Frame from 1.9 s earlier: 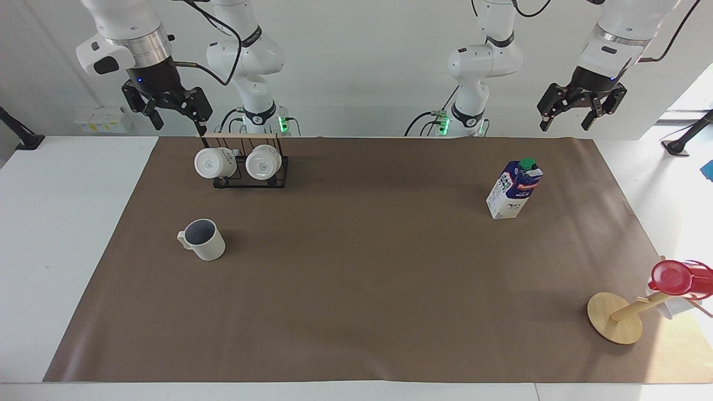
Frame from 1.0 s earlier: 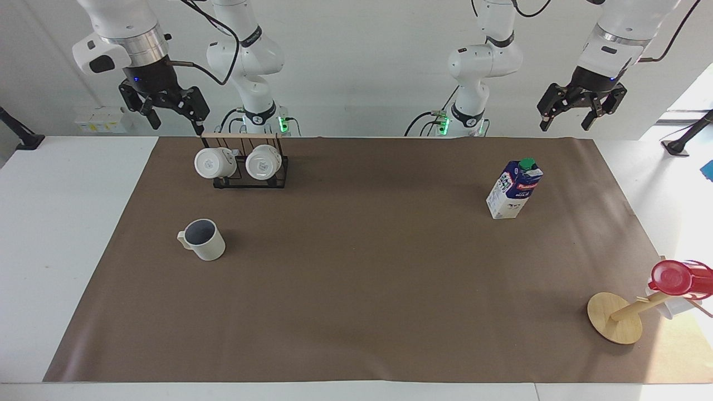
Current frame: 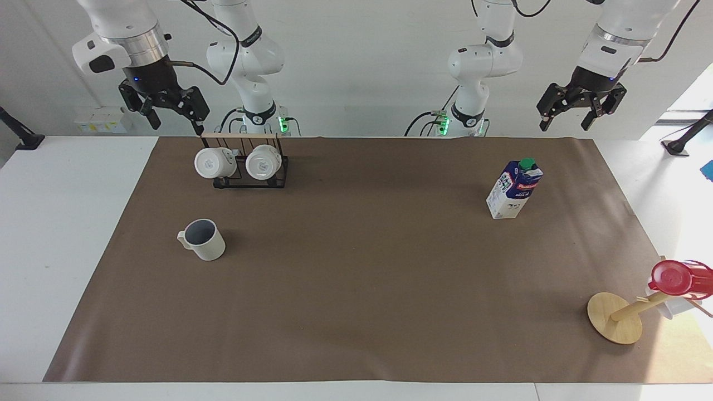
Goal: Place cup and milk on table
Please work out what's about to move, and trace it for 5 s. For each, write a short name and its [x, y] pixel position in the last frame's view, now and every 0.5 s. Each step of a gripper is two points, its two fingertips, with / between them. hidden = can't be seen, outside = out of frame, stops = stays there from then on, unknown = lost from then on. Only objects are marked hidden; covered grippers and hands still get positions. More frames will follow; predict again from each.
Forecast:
left gripper: [156, 128]/[200, 135] [156, 128]/[200, 135] [156, 128]/[200, 135] [156, 128]/[200, 135] [156, 128]/[200, 135] [156, 128]/[200, 135] [155, 129]/[199, 135] [153, 133]/[198, 139] [156, 156]/[201, 161] [173, 203]/[214, 207] [186, 223]/[223, 227]
right gripper: [544, 130]/[585, 130] [545, 130]/[585, 130] [549, 130]/[589, 129] [559, 129]/[599, 128] [558, 130]/[597, 130] stops

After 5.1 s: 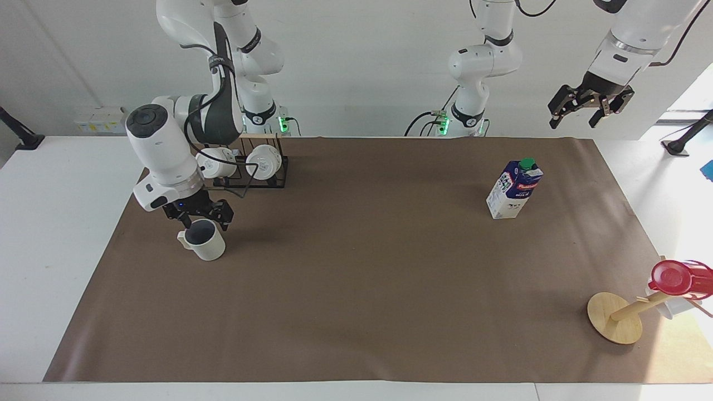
white mug with dark interior: [203, 239] [203, 239] [202, 242] [209, 247] [246, 242] [300, 228] [349, 213] [364, 208] stops
left gripper: [188, 227]/[225, 231] [195, 239]/[230, 242] [201, 241]/[225, 244] [219, 244]/[226, 245] [257, 239]/[263, 240] [312, 225]/[319, 227] [361, 212]/[367, 213] [375, 208]/[382, 210] [375, 207]/[392, 211] [357, 204]/[385, 209] [228, 173]/[268, 178]
right gripper: [553, 128]/[592, 127] [553, 128]/[592, 127] [553, 128]/[592, 127] [553, 128]/[592, 127] [553, 128]/[592, 127] [553, 128]/[592, 127] [552, 128]/[591, 127] [548, 129]/[587, 129] [542, 133]/[581, 133] [531, 146]/[568, 146] [509, 173]/[542, 173]

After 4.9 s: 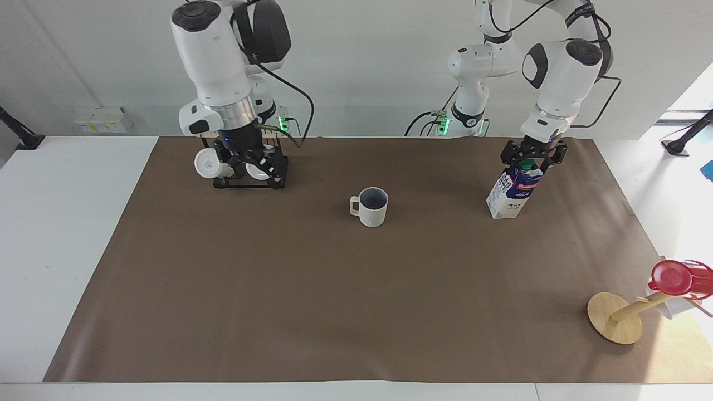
blue and white milk carton: [514, 189] [514, 189] [516, 188] [504, 187] [466, 188] [433, 188] [424, 189] [423, 194] stops
left gripper: [236, 177]/[276, 182] [175, 145]/[216, 153] [164, 128]/[207, 135] [161, 122]/[205, 130] stops
right gripper: [509, 173]/[543, 173] [509, 177]/[541, 177] [517, 173]/[539, 173] [505, 171]/[526, 171] [466, 170]/[488, 170] [432, 171]/[454, 171] [423, 172]/[444, 172] [421, 182]/[442, 182] [417, 182]/[442, 182] [413, 180]/[445, 180] [463, 159]/[499, 159]

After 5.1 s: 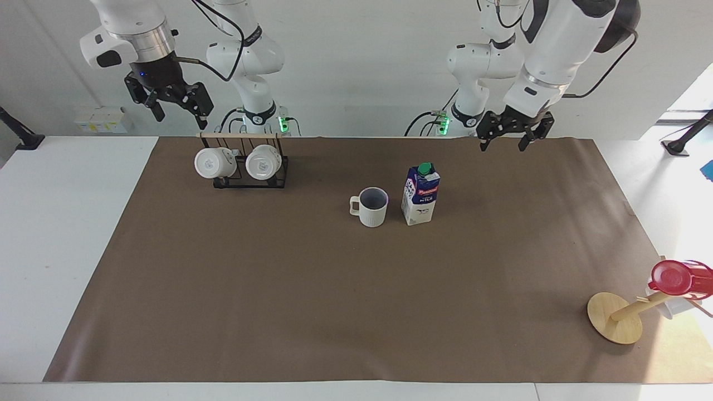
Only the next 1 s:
right gripper: [483, 150]/[521, 150] [504, 140]/[543, 140] [515, 136]/[555, 136]

